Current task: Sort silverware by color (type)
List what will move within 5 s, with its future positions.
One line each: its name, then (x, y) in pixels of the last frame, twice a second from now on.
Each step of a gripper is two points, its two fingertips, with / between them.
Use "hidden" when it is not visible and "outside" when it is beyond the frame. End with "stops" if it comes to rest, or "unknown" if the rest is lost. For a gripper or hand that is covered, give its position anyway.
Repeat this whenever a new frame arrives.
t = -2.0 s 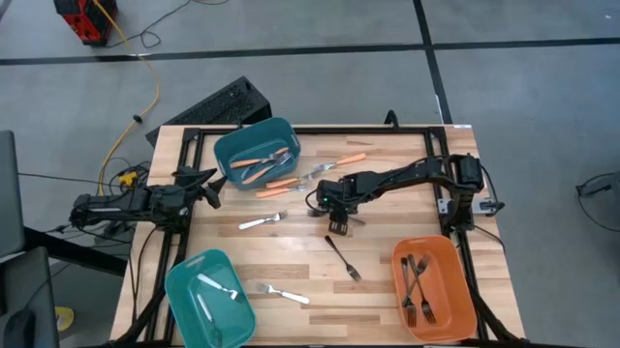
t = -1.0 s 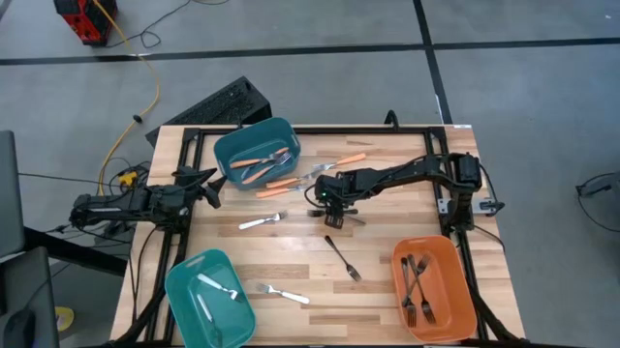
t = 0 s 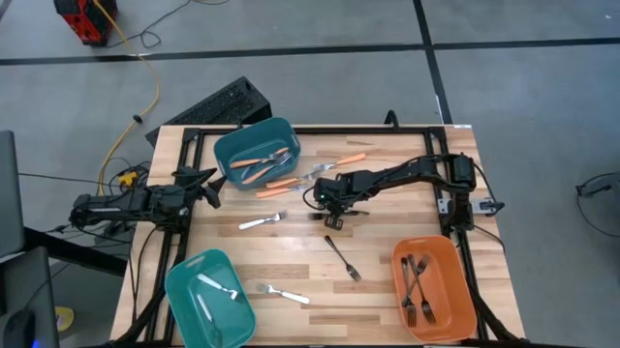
dark metal fork: (342, 212) (337, 203) hidden (359, 259) (399, 295) (418, 287) stops
right gripper: (337, 213)/(338, 209) (333, 205)/(334, 201) (334, 218)/(335, 214) (353, 259)/(355, 255) (395, 294)/(398, 291) (414, 284)/(418, 282) stops

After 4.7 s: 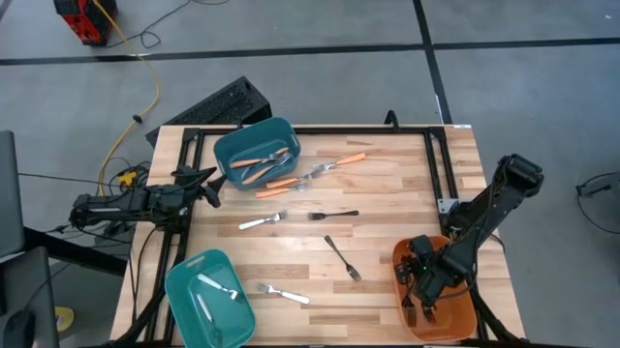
right gripper: (418, 280)/(421, 278) (418, 281)/(421, 279) (416, 282)/(423, 278) (415, 282)/(425, 276) (417, 280)/(428, 274) (416, 277)/(429, 269) (402, 265)/(414, 254) (372, 240)/(380, 232) (343, 216)/(347, 209) (327, 212)/(333, 201) (325, 217)/(332, 202)

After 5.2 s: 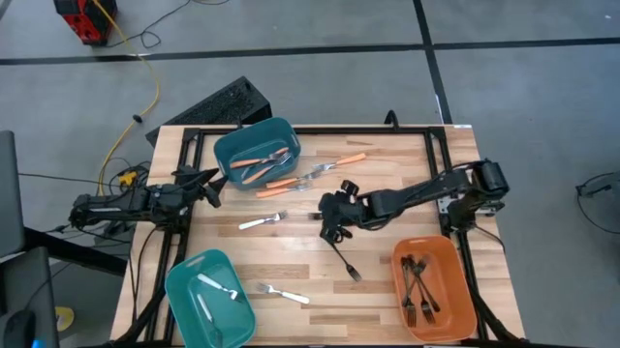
dark metal fork: (332, 215) (332, 215) (332, 215) (332, 214) (332, 213) (332, 211) (333, 208) (330, 204) (339, 216) (351, 233) (377, 257)
right gripper: (327, 220)/(333, 204) (332, 219)/(334, 203) (336, 219)/(336, 203) (338, 219)/(338, 206) (337, 216)/(337, 208) (337, 213)/(337, 209) (337, 210)/(337, 206) (335, 206)/(335, 202) (344, 219)/(344, 215) (355, 236)/(356, 232) (380, 260)/(381, 256)

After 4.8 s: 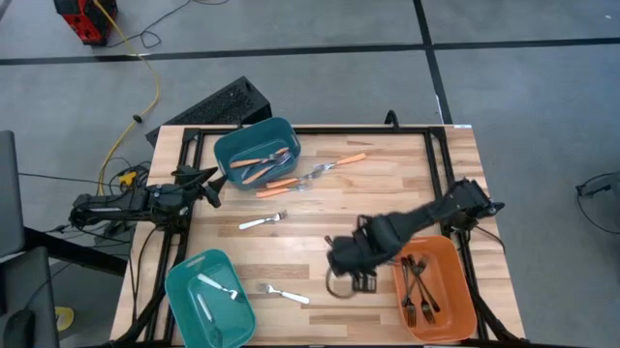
dark metal fork: (368, 253) (394, 263) (421, 261) (430, 270) (424, 277) (420, 278) (416, 281) stops
right gripper: (372, 256)/(373, 252) (396, 267)/(398, 264) (422, 266)/(425, 264) (430, 275)/(434, 273) (424, 282)/(428, 280) (421, 283)/(425, 281) (417, 286)/(421, 284) stops

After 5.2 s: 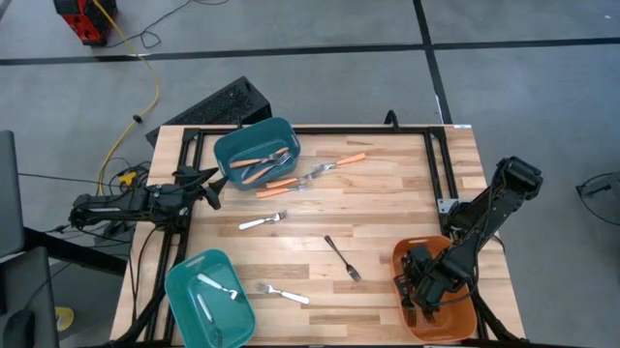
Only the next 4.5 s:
right gripper: (415, 288)/(418, 286) (412, 289)/(420, 284) (409, 290)/(420, 281) (404, 288)/(417, 276) (400, 278)/(412, 267) (378, 237)/(387, 225) (356, 196)/(363, 183) (342, 171)/(347, 156) (343, 164)/(345, 149) (344, 165)/(342, 151)

